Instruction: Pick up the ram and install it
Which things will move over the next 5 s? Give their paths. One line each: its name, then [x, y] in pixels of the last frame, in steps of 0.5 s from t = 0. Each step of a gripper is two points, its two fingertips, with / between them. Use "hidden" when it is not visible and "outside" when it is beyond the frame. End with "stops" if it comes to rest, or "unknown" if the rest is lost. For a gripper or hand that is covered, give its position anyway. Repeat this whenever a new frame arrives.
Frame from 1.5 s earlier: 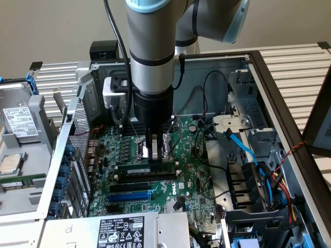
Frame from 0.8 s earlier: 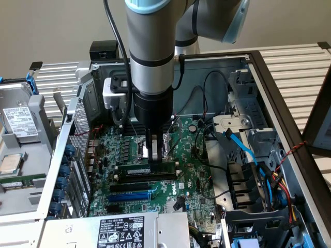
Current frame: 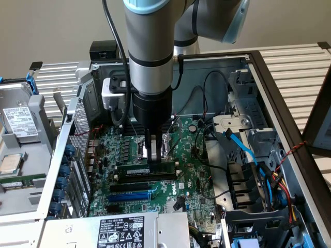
black two-finger gripper: [154, 172]/[154, 169] [154, 172]/[154, 169] [154, 172]/[154, 169] [154, 172]/[154, 169] [154, 173]/[154, 169] [154, 173]/[154, 169] [154, 173]/[154, 168] [154, 171]/[154, 167] [154, 168]/[154, 165] stops

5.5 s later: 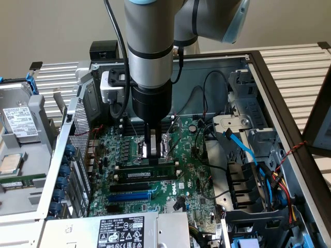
black two-finger gripper: [154, 165]/[154, 163] [154, 165]/[154, 163] [155, 165]/[155, 163] [157, 166]/[157, 164] [158, 167]/[158, 165] [159, 169]/[159, 167] [157, 168]/[157, 166] [153, 166]/[153, 164] [144, 166]/[144, 164] [139, 167]/[139, 165] [137, 168]/[137, 166]

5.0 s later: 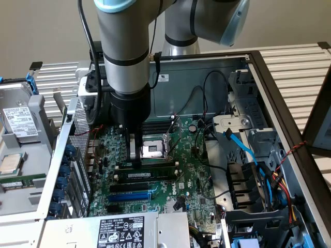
black two-finger gripper: [137, 168]/[137, 166] [137, 169]/[137, 167] [137, 170]/[137, 168] [138, 170]/[138, 168] [140, 167]/[140, 165] [144, 164]/[144, 162] [146, 162]/[146, 160] stops

